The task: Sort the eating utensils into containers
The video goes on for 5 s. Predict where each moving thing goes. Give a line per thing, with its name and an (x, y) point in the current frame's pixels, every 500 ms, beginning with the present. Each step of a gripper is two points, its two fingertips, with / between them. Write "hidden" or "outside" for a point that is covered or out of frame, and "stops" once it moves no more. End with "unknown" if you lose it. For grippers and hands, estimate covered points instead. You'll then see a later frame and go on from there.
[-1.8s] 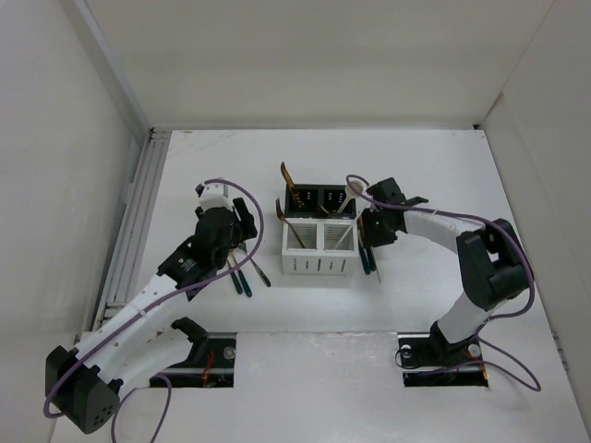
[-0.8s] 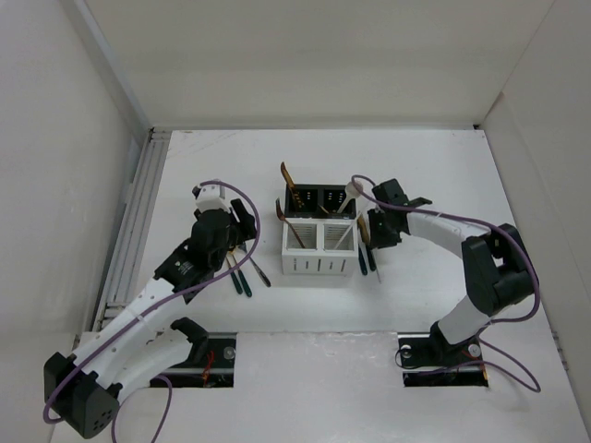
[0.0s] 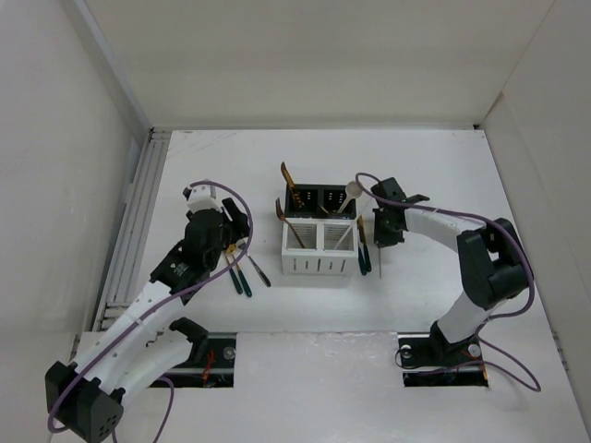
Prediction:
white chopstick: (379, 244) (383, 243) (407, 222) hidden (238, 328) (230, 336) (223, 341) (223, 341) (223, 341) (223, 341) hidden
robot's left gripper: (225, 220)/(244, 215) (226, 221)/(244, 216) (222, 219)/(240, 213) (221, 218)/(240, 213) (223, 227)/(242, 222) (210, 212)/(241, 214) (178, 208)/(212, 205) (127, 200)/(166, 190) (109, 209)/(152, 196) (114, 211)/(156, 199) (116, 212)/(157, 199)
robot's right gripper: (381, 245)/(381, 245) (384, 244)/(386, 244) (408, 232)/(408, 232) (399, 178)/(399, 178) (340, 207)/(340, 207) (310, 214)/(326, 201) (279, 266)/(301, 258) (229, 301)/(246, 296) (214, 316)/(231, 314) (224, 323)/(237, 322) (230, 325)/(230, 325)

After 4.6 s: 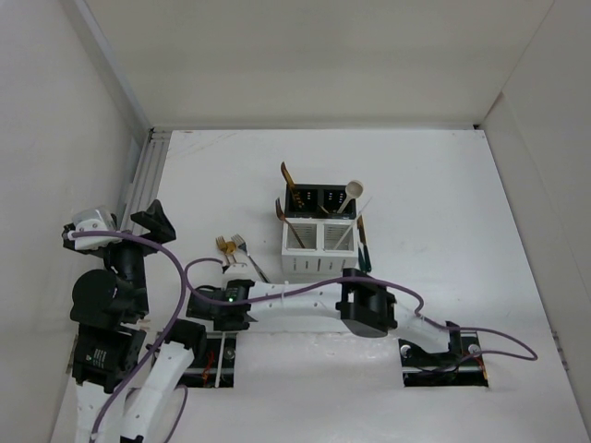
white chopstick: (223, 341) hidden hidden (331, 212) (339, 210) (347, 206) (351, 200) (347, 209) (340, 215) stops
robot's left gripper: (115, 211)/(157, 199) (115, 212)/(156, 199) (119, 208)/(161, 195) (124, 193)/(165, 181) (125, 189)/(166, 176) (120, 190)/(161, 176) (122, 191)/(162, 177) (120, 194)/(160, 180) (138, 196)/(175, 187) (194, 204)/(221, 201) (198, 216)/(229, 215)
robot's right gripper: (225, 323)/(237, 323) (230, 323)/(230, 323) (244, 259)/(244, 259) (327, 203)/(327, 203) (356, 197)/(356, 197) (357, 197)/(357, 197) (359, 188)/(359, 188) (361, 191)/(361, 191) (337, 191)/(370, 202) (372, 139)/(407, 139) (393, 158)/(422, 159)

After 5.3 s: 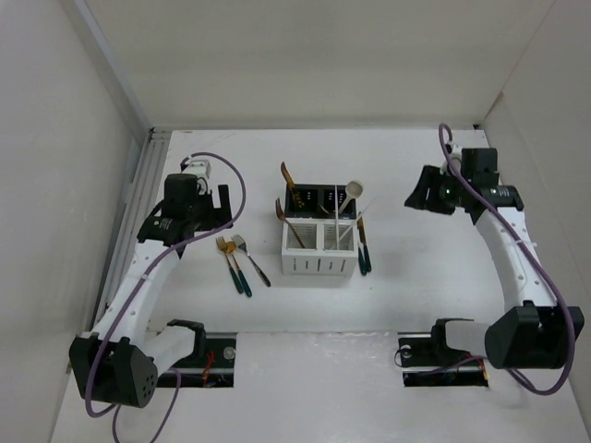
white chopstick: (337, 217) (337, 217) (337, 217) (331, 219) (323, 222) stops
gold knife with green handle: (365, 243) (365, 243) (365, 243) (365, 243) (365, 242) (368, 242) (379, 248) (379, 211) (353, 159) (294, 159) (289, 166)
robot's left gripper: (197, 217)/(229, 215) (202, 211)/(233, 207) (201, 212)/(233, 207) (201, 215)/(233, 211) (200, 215)/(232, 210) (198, 215)/(231, 209) (194, 212)/(228, 205) (192, 210)/(227, 204) (194, 213)/(227, 206) (182, 212)/(215, 202) (179, 212)/(213, 202)
robot's right gripper: (404, 201)/(420, 204) (380, 246)/(397, 249) (369, 245)/(384, 247) (362, 248)/(374, 250) (366, 249)/(375, 252) (364, 247)/(372, 250) (376, 256)/(376, 256) (401, 228)/(401, 228) (354, 167)/(354, 167) (298, 168)/(298, 168) (293, 175)/(293, 175)

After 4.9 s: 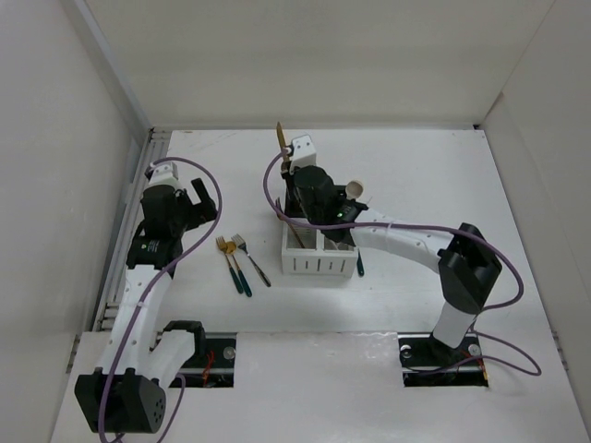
gold knife with green handle: (287, 162) (297, 180) (303, 187) (308, 189) stops
gold fork with green handle: (230, 265) (230, 265) (230, 265) (230, 265) (229, 265) (226, 267) (226, 267) (226, 267) (226, 268) (225, 253) (227, 212)
robot's left gripper: (179, 212)/(213, 202) (180, 217)/(213, 206) (184, 219)/(214, 207) (214, 261)/(231, 252) (226, 271)/(236, 267) (223, 271)/(234, 266) (223, 273)/(230, 269) (226, 275)/(231, 273) (228, 278)/(233, 275) (228, 268)/(231, 267) (226, 231)/(230, 230)
robot's right gripper: (292, 171)/(292, 171) (292, 179)/(299, 177) (293, 174)/(311, 169) (319, 156)/(340, 154) (342, 171)/(367, 170) (348, 170)/(373, 170) (345, 171)/(371, 171) (348, 172)/(373, 172) (359, 168)/(385, 169) (364, 165)/(390, 166) (363, 159)/(390, 160)

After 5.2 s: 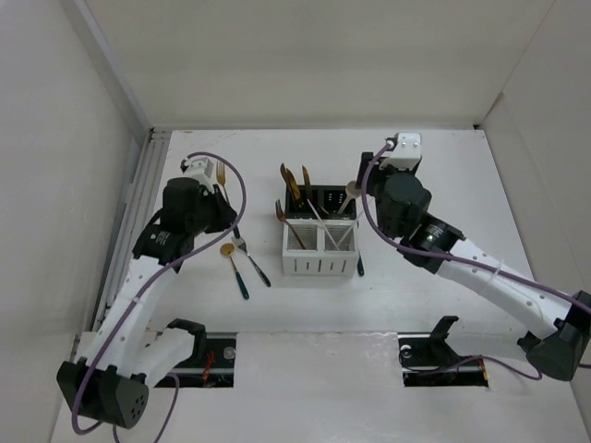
gold spoon with green handle: (357, 247) (357, 247) (357, 247) (357, 247) (357, 247) (357, 247) (358, 247) (360, 247) (363, 247) (375, 240) (395, 205)
gold fork with green handle: (228, 198) (274, 172) (296, 199) (296, 212) (294, 219) (292, 223) stops
robot's left gripper: (232, 214)/(235, 213) (277, 181)/(279, 183) (298, 212)/(300, 213) (292, 210)/(300, 214) (277, 198)/(299, 207) (251, 176)/(283, 182) (249, 182)/(281, 188) (247, 183)/(279, 188) (242, 181)/(275, 186) (240, 184)/(272, 188) (236, 186)/(270, 189)
robot's right gripper: (366, 157)/(393, 157) (371, 154)/(398, 155) (376, 158)/(403, 158) (372, 168)/(401, 169) (379, 177)/(410, 179) (369, 245)/(390, 247) (355, 256)/(374, 259) (358, 252)/(369, 254) (361, 251)/(362, 251) (374, 256)/(375, 256) (400, 214)/(401, 214)

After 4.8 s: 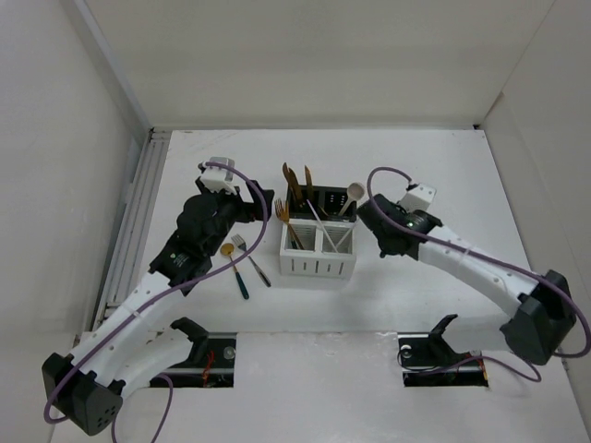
gold spoon with green handle: (393, 226) (399, 167) (335, 167) (328, 179) (323, 197) (322, 195) (321, 194) (321, 194) (321, 194) hidden hidden
gold spoon with green handle: (235, 271) (235, 271) (235, 271) (235, 271) (236, 271) (239, 270) (241, 260) (238, 217) (256, 164) (317, 163) (338, 189)
robot's left gripper: (239, 186)/(272, 190) (227, 190)/(261, 191) (209, 232)/(240, 221) (216, 253)/(245, 240) (231, 269)/(245, 263) (239, 273)/(245, 271) (241, 271)/(243, 270) (234, 230)/(236, 229) (266, 148)/(269, 148) (330, 161)/(332, 162) (333, 172)/(347, 180)
robot's right gripper: (396, 230)/(397, 230) (393, 175)/(394, 175) (333, 168)/(335, 167) (326, 187)/(328, 186) (324, 182)/(342, 178) (341, 163)/(363, 159) (348, 161)/(372, 156) (351, 147)/(375, 142) (361, 147)/(386, 143) (393, 148)/(421, 146) (414, 153)/(442, 153)

